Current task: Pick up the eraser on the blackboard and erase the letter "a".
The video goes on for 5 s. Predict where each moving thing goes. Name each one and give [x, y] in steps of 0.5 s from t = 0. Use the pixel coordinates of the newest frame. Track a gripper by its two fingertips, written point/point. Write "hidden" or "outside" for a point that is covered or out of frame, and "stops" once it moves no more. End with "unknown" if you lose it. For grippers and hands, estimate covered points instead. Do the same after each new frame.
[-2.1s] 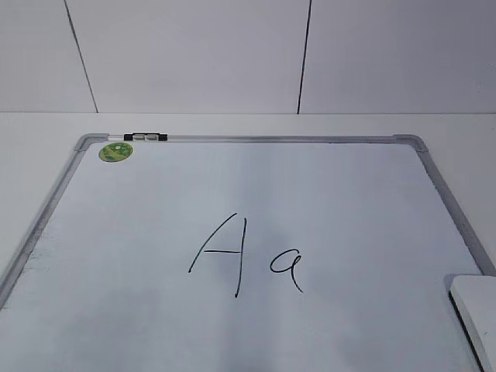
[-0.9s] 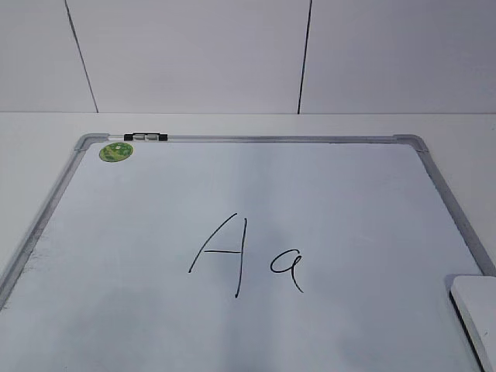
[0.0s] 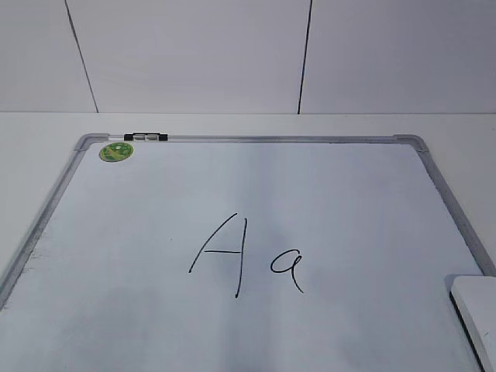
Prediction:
right gripper: outside outside outside outside outside outside [494, 303]/[494, 306] [491, 311]/[494, 314] [491, 321]/[494, 325] [490, 332]/[494, 335] [479, 337]/[494, 340]

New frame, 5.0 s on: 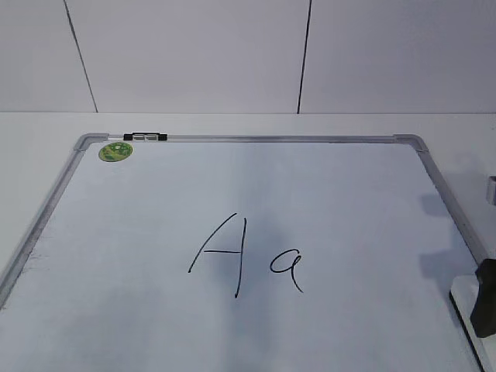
white board eraser: [494, 333] [494, 333] [494, 333] [494, 333] [494, 333] [494, 333] [494, 332] [492, 330] [484, 321] [465, 296] [452, 298]
right gripper: [480, 336]/[494, 340] [473, 340]/[494, 343] [472, 342]/[494, 346] [472, 343]/[494, 346] [472, 343]/[494, 346] [471, 343]/[494, 346] [469, 340]/[494, 344] [463, 334]/[494, 337] [454, 322]/[494, 326] [433, 289]/[494, 293] [422, 294]/[493, 297]

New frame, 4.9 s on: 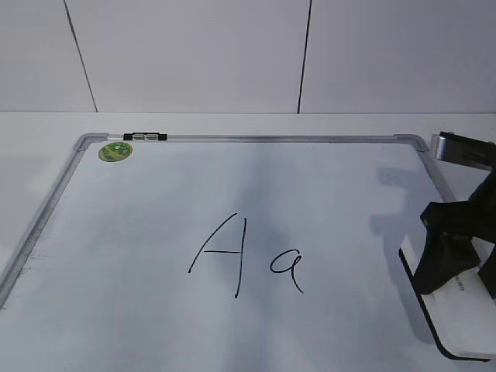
white board eraser: [452, 298] [453, 298] [454, 298] [454, 298] [454, 298] [454, 298] [454, 296] [438, 259] [397, 258] [357, 267] [344, 264]
left gripper: outside outside outside [24, 231]/[3, 233] [26, 246]/[4, 247] [27, 250]/[10, 251] [26, 251]/[14, 250] stops
right gripper: [422, 294]/[493, 298] [424, 294]/[494, 297] [425, 294]/[494, 296] [425, 294]/[494, 296] [425, 294]/[494, 296] [425, 294]/[494, 296] [424, 293]/[494, 295] [407, 259]/[473, 253] [368, 261]/[426, 247] [330, 271]/[383, 252] [318, 268]/[370, 251]

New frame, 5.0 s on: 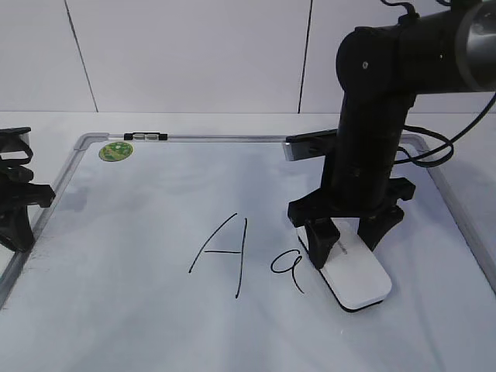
white board eraser: [344, 263] [341, 267] [330, 265] [317, 276] [306, 283] [310, 281] [324, 273] [344, 244] [373, 187] [438, 162] [480, 187]
right gripper: [318, 268]/[370, 250] [315, 272]/[368, 255] [304, 268]/[356, 253] [290, 280]/[341, 259] [280, 290]/[331, 264] [284, 287]/[335, 263] [297, 276]/[350, 258] [318, 248]/[369, 230] [344, 189]/[400, 175] [406, 164]/[472, 157] [447, 187]/[494, 184]

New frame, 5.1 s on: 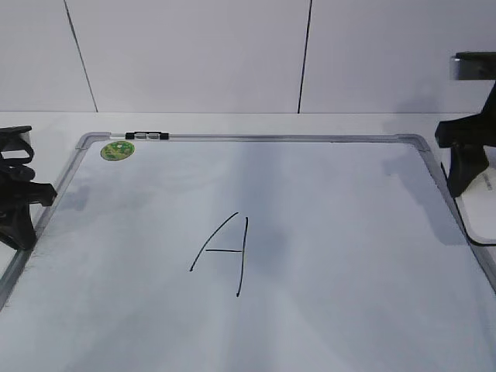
white board eraser: [487, 196] [453, 197] [452, 199] [451, 205] [446, 214] [442, 214] stops
left gripper: [29, 249]/[18, 249] [29, 249]/[18, 249] [29, 249]/[18, 249] [29, 249]/[18, 249] [29, 249]/[18, 249] [29, 249]/[18, 249] [29, 249]/[18, 249] [29, 249]/[19, 249] [29, 249]/[19, 249] [27, 244]/[6, 239] [15, 195]/[0, 194]
right gripper: [454, 196]/[494, 194] [424, 197]/[478, 194] [425, 197]/[482, 199] [423, 202]/[479, 206] [419, 211]/[474, 214] [415, 210]/[470, 215] [416, 209]/[470, 215] [416, 210]/[470, 216] [417, 193]/[470, 199] [415, 182]/[468, 189] [428, 146]/[479, 154]

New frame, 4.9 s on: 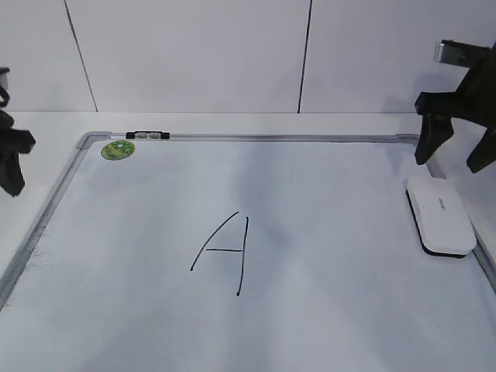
right gripper: [419, 164]/[474, 172] [457, 87]/[494, 96] outside outside outside outside outside outside outside outside outside

